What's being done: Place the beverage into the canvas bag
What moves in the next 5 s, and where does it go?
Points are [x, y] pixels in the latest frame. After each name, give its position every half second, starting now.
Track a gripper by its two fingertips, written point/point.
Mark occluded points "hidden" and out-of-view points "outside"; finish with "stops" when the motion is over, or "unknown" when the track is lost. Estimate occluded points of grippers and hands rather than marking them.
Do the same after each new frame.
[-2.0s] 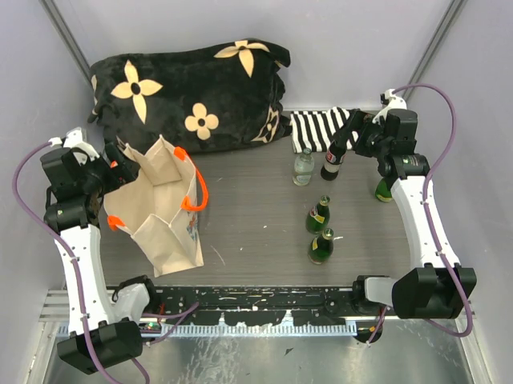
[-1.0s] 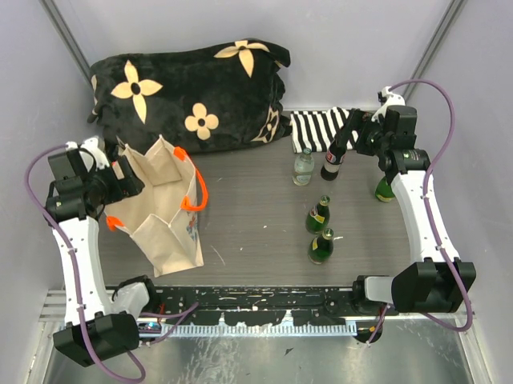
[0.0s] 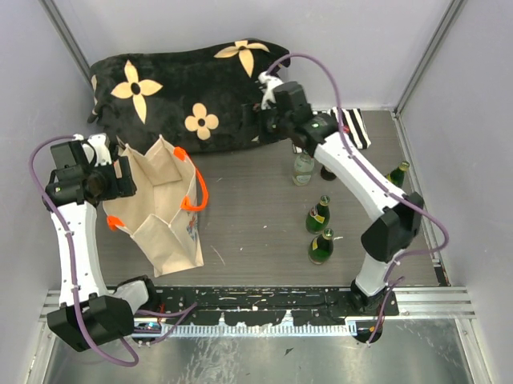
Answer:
canvas bag with orange handles: [159, 206] [159, 206] [160, 206] [166, 205] [180, 198] [206, 192] [232, 191] [244, 197] [248, 201] stops
robot's left gripper: [106, 190]/[134, 186] [110, 195]/[137, 191] [115, 196]/[139, 193] [128, 196]/[134, 195] [142, 189]/[142, 189] [164, 179]/[164, 179] [185, 180]/[185, 180] [198, 190]/[198, 190] [189, 191]/[213, 190] [191, 168]/[215, 169] [194, 167]/[217, 168]
robot's right gripper: [236, 139]/[260, 134] [187, 151]/[210, 143] [183, 180]/[205, 170] [196, 181]/[201, 178] [214, 174]/[214, 174] [256, 166]/[256, 166] [300, 173]/[300, 173] [302, 178]/[302, 178] [288, 183]/[312, 178] [320, 139]/[353, 141] [332, 138]/[361, 142]

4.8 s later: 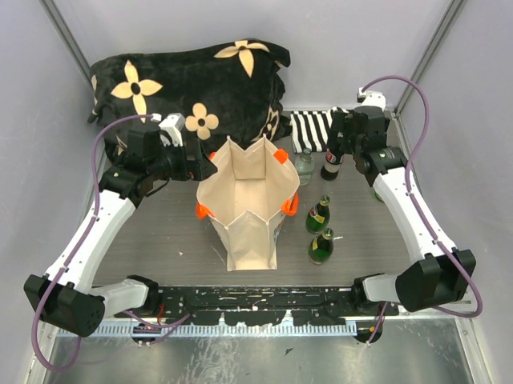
cola bottle with red cap: [334, 155] [334, 155] [334, 155] [334, 155] [335, 158] [334, 155] [331, 131] [314, 111] [275, 119] [252, 159] [237, 174]
robot's right gripper: [333, 137]/[363, 141] [329, 136]/[354, 139] [329, 134]/[349, 137] [334, 137]/[347, 139] [335, 140]/[347, 142] [333, 136]/[346, 138] [332, 108]/[345, 109] [323, 79]/[337, 79] [267, 92]/[280, 88] [240, 141]/[252, 136] [225, 160]/[235, 153]

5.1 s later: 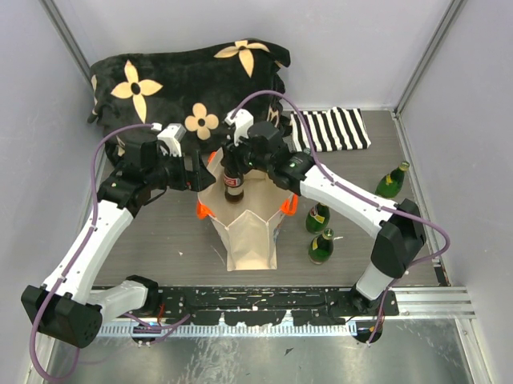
cola bottle with red cap: [233, 176] [239, 182] stops
robot's right gripper: [222, 162]/[232, 155] [227, 171]/[236, 164] [227, 168]/[236, 161] [226, 165]/[244, 153] [248, 122]/[273, 114] [305, 126]/[324, 127] [296, 142]/[312, 142] [298, 157]/[312, 158] [302, 148]/[314, 148] [300, 158]/[315, 157] [298, 163]/[314, 162]

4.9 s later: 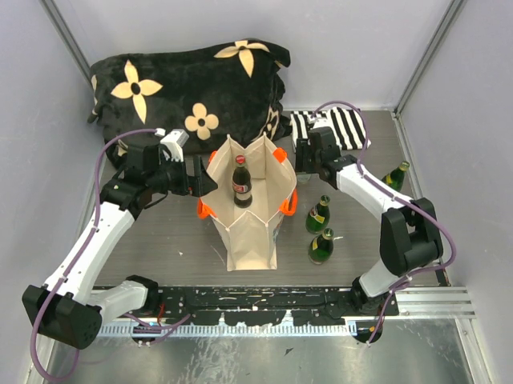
clear glass bottle: [303, 168] [302, 166] [301, 165] [300, 164] [299, 163] [300, 163] [300, 164] [303, 169] [306, 161] [305, 141] [284, 123]
robot's right gripper: [298, 164]/[314, 163] [294, 156]/[311, 156] [291, 152]/[309, 151] [291, 150]/[306, 150] [288, 146]/[306, 146] [294, 143]/[300, 142] [293, 144]/[301, 143] [298, 148]/[306, 147] [302, 138]/[310, 137] [301, 118]/[310, 117] [287, 94]/[297, 91]

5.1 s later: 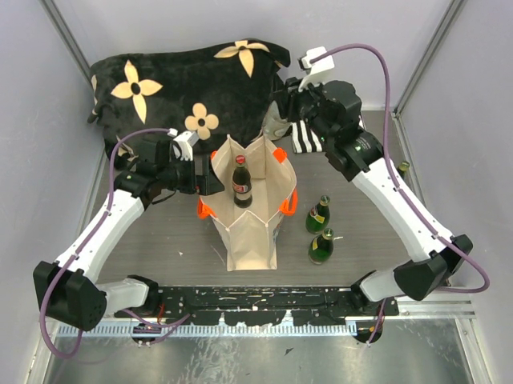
clear glass bottle: [277, 118] [277, 141] [274, 165] [268, 182] [266, 191] [264, 194] [262, 195] stops
robot's right gripper: [274, 93]/[284, 90] [273, 117]/[283, 113] [267, 142]/[276, 139] [257, 159]/[265, 155] [256, 171]/[263, 168] [254, 174]/[262, 170] [253, 178]/[265, 171] [253, 178]/[267, 170] [253, 160]/[270, 151] [325, 89]/[346, 90] [367, 149]/[391, 154]

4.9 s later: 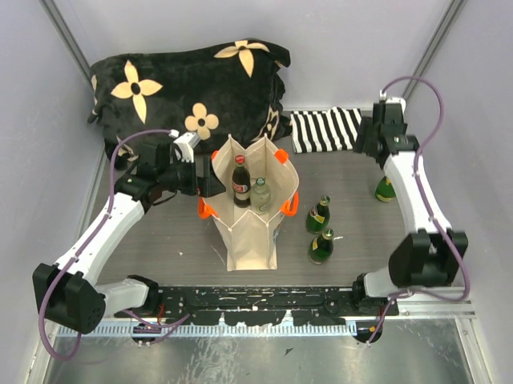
green glass bottle: [390, 183] [390, 183] [390, 183] [389, 182] [383, 178] [372, 138] [309, 128] [261, 163] [239, 185] [239, 195] [241, 201]
robot's left gripper: [205, 184]/[225, 188] [206, 187]/[226, 190] [206, 186]/[226, 190] [206, 186]/[226, 190] [205, 186]/[225, 190] [205, 186]/[225, 190] [206, 186]/[225, 190] [207, 198]/[225, 206] [206, 208]/[222, 219] [208, 211]/[223, 223] [210, 211]/[224, 223]
robot's right gripper: [364, 147]/[387, 152] [395, 151]/[418, 160] [391, 166]/[411, 175] [397, 166]/[406, 170] [392, 159]/[402, 164] [379, 116]/[389, 120] [314, 97]/[325, 97] [260, 136]/[270, 134] [231, 165]/[241, 160] [230, 185]/[238, 179] [233, 191]/[241, 185]

